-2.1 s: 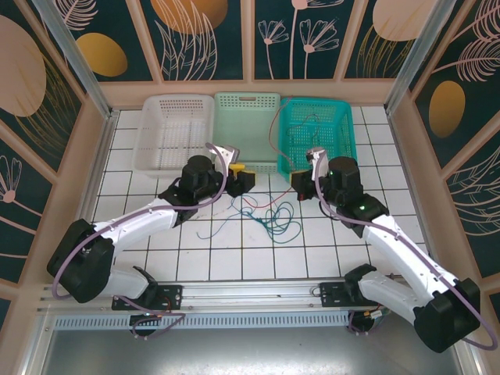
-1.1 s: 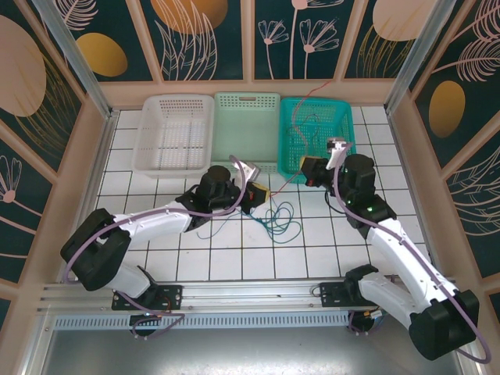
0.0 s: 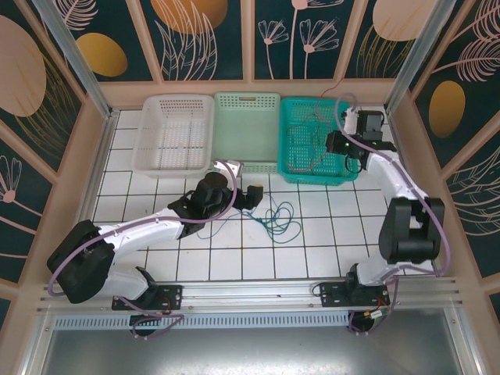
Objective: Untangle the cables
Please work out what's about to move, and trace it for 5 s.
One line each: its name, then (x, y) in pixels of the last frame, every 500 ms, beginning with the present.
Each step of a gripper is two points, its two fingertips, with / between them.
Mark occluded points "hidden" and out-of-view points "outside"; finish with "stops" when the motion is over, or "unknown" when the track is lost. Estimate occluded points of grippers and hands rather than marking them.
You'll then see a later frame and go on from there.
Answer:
red cable: (323, 131) (318, 142) stops
green cable: (273, 218) (273, 218) (273, 218) (273, 218) (273, 218) (274, 217) (276, 213) (279, 206) (284, 202) (289, 198) (288, 199)
long green cable: (277, 224) (277, 224) (277, 224) (277, 224) (277, 224) (278, 224) (279, 223) (280, 220) (277, 217) (274, 215) (273, 214)
blue cable: (240, 214) (240, 214) (240, 214) (240, 214) (240, 214) (240, 214) (242, 213) (247, 209) (251, 206) (256, 203) (257, 203)
robot's left gripper: (236, 178)/(260, 187) (234, 180)/(258, 188) (230, 184)/(255, 192) (237, 195)/(258, 204) (247, 200)/(264, 208) (255, 204)/(269, 210) (263, 209)/(274, 214) (270, 209)/(271, 209) (264, 207)/(264, 208) (258, 208)/(259, 208) (257, 207)/(257, 207)
robot's right gripper: (328, 140)/(328, 140) (318, 159)/(321, 159) (316, 135)/(334, 139) (304, 185)/(312, 187) (293, 206)/(302, 210) (286, 212)/(289, 213) (288, 206)/(288, 206) (289, 196)/(289, 196) (297, 197)/(298, 197) (305, 197)/(305, 197) (307, 195)/(307, 195)

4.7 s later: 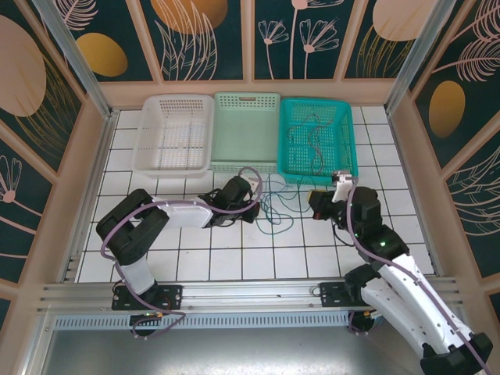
green cable: (291, 196) (286, 201) (285, 206) (280, 212) (282, 209) (286, 202) (287, 198) (287, 197) (284, 201) (283, 201) (283, 197)
robot's left gripper: (257, 208)/(257, 208) (254, 206)/(258, 207) (248, 204)/(258, 208) (250, 201)/(260, 205) (253, 199)/(263, 204) (244, 201)/(256, 207) (256, 206)/(265, 214) (263, 208)/(270, 214) (250, 183)/(251, 183) (231, 179)/(231, 179) (224, 203)/(242, 209)
robot's right gripper: (310, 192)/(310, 192) (304, 197)/(304, 197) (305, 201)/(305, 201) (296, 204)/(297, 204) (298, 200)/(298, 200) (301, 192)/(301, 192) (305, 186)/(305, 186) (304, 183)/(305, 183) (304, 186)/(304, 186) (296, 196)/(297, 196) (298, 189)/(298, 189)

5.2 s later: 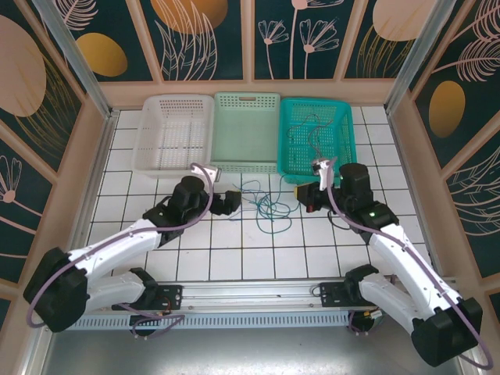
green cable: (283, 196) (277, 194) (272, 193) (268, 193) (264, 192) (267, 195) (270, 182) (262, 168) (260, 166) (260, 163) (267, 156)
robot's left gripper: (213, 184)/(238, 192) (251, 172)/(265, 183) (265, 184)/(266, 184) (244, 172)/(245, 172) (215, 158)/(238, 170) (174, 154)/(205, 153) (212, 159)/(235, 159) (246, 172)/(262, 182) (252, 177)/(265, 195) (253, 177)/(264, 193) (263, 183)/(264, 184)
robot's right gripper: (295, 189)/(295, 189) (282, 189)/(282, 189) (280, 186)/(280, 186) (270, 202)/(270, 202) (272, 195)/(272, 195) (279, 194)/(279, 193) (283, 180)/(283, 180) (277, 167)/(277, 167) (275, 164)/(275, 164) (273, 167)/(273, 167) (282, 163)/(282, 163)

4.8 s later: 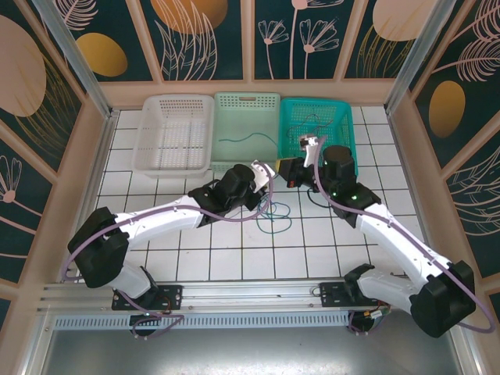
green cable: (262, 159) (274, 152) (272, 157) (266, 163) (262, 167) (255, 171) (245, 175) (235, 178) (222, 121) (203, 114) (190, 130)
robot's left gripper: (260, 181)/(262, 183) (272, 186)/(273, 187) (237, 170)/(263, 182) (228, 153)/(252, 158) (231, 145)/(250, 147) (234, 141)/(243, 141) (244, 129)/(244, 129) (225, 123)/(245, 129) (168, 133)/(201, 132) (155, 143)/(189, 140) (156, 147)/(189, 143)
robot's right gripper: (277, 162)/(277, 162) (289, 158)/(289, 158) (289, 161)/(289, 161) (280, 168)/(280, 168) (272, 171)/(272, 171) (263, 178)/(263, 178) (251, 189)/(251, 189) (233, 187)/(233, 187) (228, 122)/(228, 122) (206, 124)/(206, 124) (194, 131)/(196, 132)

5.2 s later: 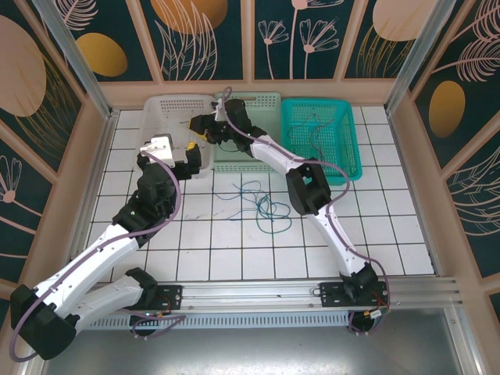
robot's left gripper: (156, 147)/(189, 143) (157, 149)/(190, 145) (176, 174)/(205, 174) (198, 185)/(220, 186) (227, 186)/(241, 191) (255, 213)/(265, 220) (257, 220)/(272, 227) (249, 213)/(265, 218) (259, 216)/(260, 216) (259, 209)/(260, 209) (257, 208)/(257, 208)
robot's right gripper: (188, 127)/(194, 132) (183, 118)/(191, 124) (227, 126)/(238, 126) (271, 173)/(282, 173) (290, 192)/(300, 195) (292, 194)/(303, 197) (293, 193)/(305, 197) (295, 194)/(307, 198) (296, 193)/(308, 197) (293, 197)/(304, 201) (283, 205)/(294, 206)

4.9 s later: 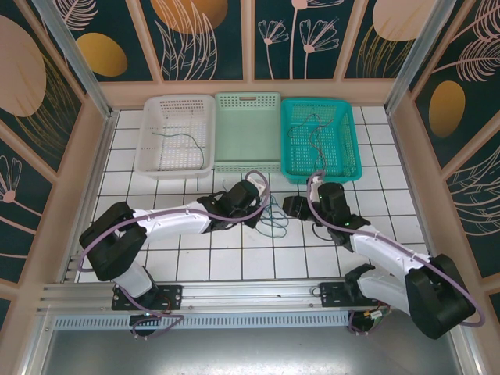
long green cable: (270, 218) (266, 211) (264, 206) (263, 205) (263, 205) (263, 205) (263, 208) (265, 205) stops
robot's left gripper: (258, 208)/(258, 209) (256, 198)/(257, 199) (251, 196)/(251, 196) (239, 191)/(239, 191) (240, 193)/(241, 193) (240, 195)/(241, 195) (244, 198)/(244, 198) (241, 192)/(242, 192) (231, 199)/(231, 199) (206, 202)/(223, 201) (227, 185)/(242, 199)
robot's right gripper: (284, 201)/(295, 202) (281, 211)/(292, 213) (286, 211)/(287, 212) (291, 208)/(299, 210) (280, 204)/(289, 205) (272, 206)/(280, 205) (262, 218)/(270, 216) (263, 213)/(264, 213) (275, 206)/(275, 206) (279, 206)/(279, 206) (275, 212)/(275, 212)

